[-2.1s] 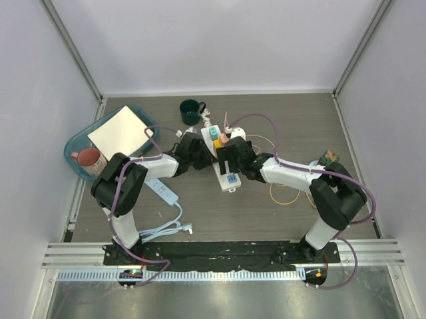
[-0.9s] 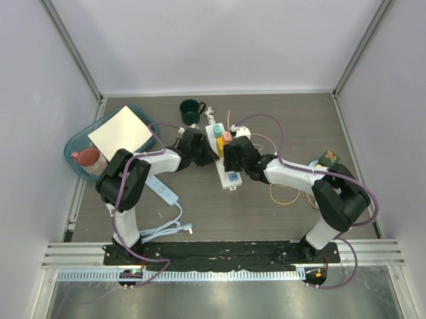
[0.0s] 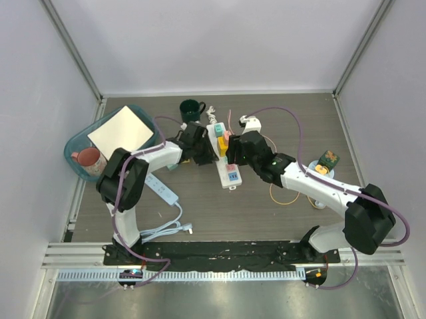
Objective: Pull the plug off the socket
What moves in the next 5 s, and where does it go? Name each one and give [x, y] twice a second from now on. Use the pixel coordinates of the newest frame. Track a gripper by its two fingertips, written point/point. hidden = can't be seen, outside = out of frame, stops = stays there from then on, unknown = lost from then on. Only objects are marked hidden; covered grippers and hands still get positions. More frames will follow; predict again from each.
white plug adapter: hidden hidden hidden [184, 173] [185, 173] [186, 173] [182, 179] [180, 185] [180, 186] hidden hidden
robot's left gripper: [212, 161]/[218, 159] [181, 139]/[197, 130] [138, 162]/[159, 149] [128, 166]/[150, 154] [128, 167]/[150, 155] [133, 167]/[155, 156] [134, 166]/[156, 155] [139, 166]/[160, 155] [163, 177]/[184, 169] [196, 176]/[218, 174] [224, 171]/[231, 171]
robot's right gripper: [228, 153]/[242, 151] [220, 159]/[233, 157] [193, 171]/[205, 168] [178, 174]/[190, 170] [178, 173]/[195, 167] [183, 157]/[192, 153] [188, 171]/[195, 169] [196, 181]/[204, 178] [215, 133]/[234, 130] [218, 134]/[239, 130] [221, 135]/[237, 131]

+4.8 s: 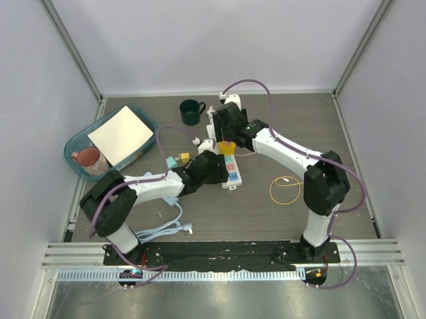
robot's left gripper: [215, 174]/[228, 174] [237, 169]/[238, 169] [235, 169]/[235, 169] [235, 168]/[235, 168] [233, 166]/[233, 166] [233, 166]/[233, 166] [234, 165]/[234, 165] [234, 165]/[235, 165] [234, 165]/[234, 165] [234, 165]/[234, 165] [218, 170]/[225, 167]
robot's right gripper: [221, 134]/[238, 131] [222, 136]/[236, 133] [221, 138]/[234, 135] [223, 138]/[232, 136] [224, 138]/[230, 137] stops

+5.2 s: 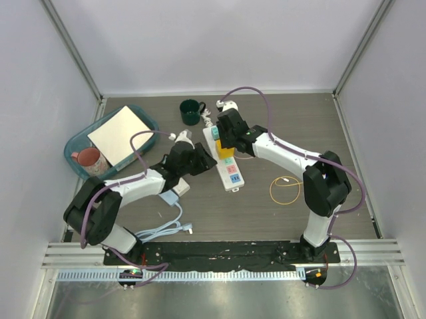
pink charger plug with cable: hidden hidden hidden hidden [252, 135] [252, 141] [252, 146] [246, 152] stops
robot's left gripper: [207, 165]/[216, 161] [210, 151]/[219, 147] [212, 151]/[220, 148] [211, 151]/[220, 148] [203, 138]/[215, 134] [187, 151]/[204, 147] [180, 162]/[197, 158] [175, 168]/[192, 163] [175, 169]/[192, 163] [184, 174]/[198, 168] [215, 172]/[221, 167]
robot's right gripper: [223, 141]/[229, 140] [222, 141]/[228, 140] [221, 137]/[227, 135] [238, 118]/[245, 117] [249, 133]/[255, 133] [248, 134]/[264, 135] [238, 127]/[257, 127] [215, 134]/[235, 132] [216, 144]/[234, 140] [218, 146]/[231, 144] [218, 146]/[231, 144]

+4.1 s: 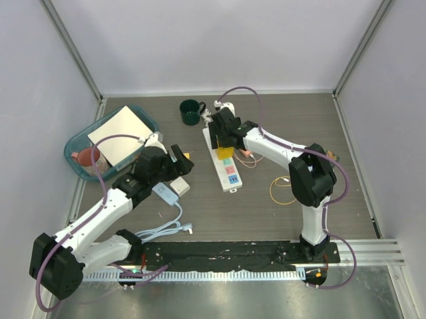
white power strip with colored sockets: [222, 159] [224, 158] [225, 157] [227, 157] [230, 156] [233, 154] [235, 153] [238, 152] [239, 152] [231, 155] [221, 159]
pink charger plug with cable: [246, 152] [246, 152] [246, 152] [246, 152] [248, 151] [250, 151] [252, 150] stops
yellow cube adapter: [224, 148] [226, 148] [227, 147] [229, 147] [232, 146] [235, 145] [239, 144] [242, 143] [243, 143] [236, 145] [226, 149]
teal plug: hidden hidden hidden hidden hidden hidden hidden hidden [238, 126] [229, 129] [219, 132]
robot's left gripper: [176, 169]/[192, 163] [193, 174]/[205, 168] [218, 171]/[223, 166] [220, 170]/[225, 166] [223, 168]/[228, 164] [224, 167]/[229, 164] [224, 168]/[229, 165] [225, 167]/[230, 164] [226, 166]/[231, 163] [213, 168]/[218, 166] [201, 172]/[206, 171]
robot's right gripper: [216, 144]/[233, 141] [218, 146]/[231, 144] [219, 146]/[233, 143] [221, 145]/[235, 143] [227, 142]/[240, 141] [230, 141]/[244, 141] [231, 141]/[245, 140] [234, 140]/[247, 140] [235, 139]/[248, 139] [223, 144]/[236, 145] [219, 146]/[232, 147]

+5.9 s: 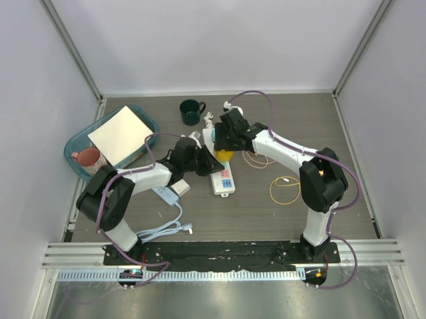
yellow cube adapter: [224, 152] [224, 151] [226, 134] [241, 148] [244, 150] [242, 156] stops
robot's left gripper: [221, 169]/[224, 167] [222, 171]/[224, 169] [223, 168]/[225, 166] [214, 161]/[224, 156] [206, 170]/[217, 166] [204, 175]/[215, 171] [204, 177]/[214, 173] [215, 170]/[221, 168] [220, 170]/[224, 168] [221, 167]/[225, 165] [223, 167]/[226, 165]
robot's right gripper: [216, 148]/[230, 147] [216, 147]/[230, 147] [221, 130]/[235, 129] [236, 143]/[249, 144] [236, 141]/[253, 143] [228, 126]/[244, 127] [208, 132]/[223, 130] [210, 133]/[222, 132] [214, 137]/[219, 136] stops

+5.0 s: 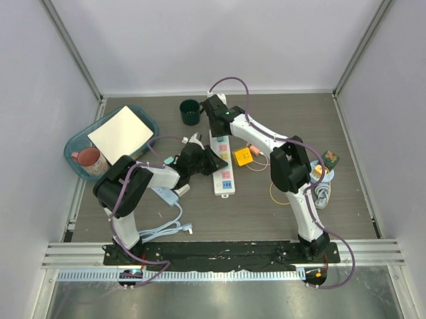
teal plug: [220, 136] [224, 136] [234, 138] [244, 142] stops
round light blue socket: [320, 171] hidden hidden hidden [320, 171] [320, 171] [320, 171] [320, 171] [305, 170] [276, 171] [277, 171]
dark green patterned cube plug: [328, 159] hidden hidden hidden hidden hidden hidden [327, 159] [311, 157] [282, 158] [282, 158]
small orange plug with yellow cable: [321, 170] hidden hidden hidden [321, 170] [321, 170] [321, 170] [321, 170] [307, 169] [278, 170] [280, 171]
robot's left gripper: [223, 167]/[226, 165] [223, 166]/[226, 164] [213, 164]/[228, 158] [209, 154]/[227, 150] [206, 166]/[225, 165] [219, 175]/[237, 177] [224, 177]/[241, 179] [224, 177]/[241, 178] [225, 177]/[241, 178] [247, 174]/[260, 174] [254, 174]/[268, 172]
robot's right gripper: [216, 135]/[221, 134] [218, 125]/[223, 125] [238, 126]/[243, 126] [236, 130]/[253, 131] [286, 136]/[305, 142] [318, 163]/[336, 171] [317, 155]/[337, 165] [321, 156]/[336, 164] [304, 154]/[318, 158] [276, 157]/[290, 159] [276, 157]/[290, 160]

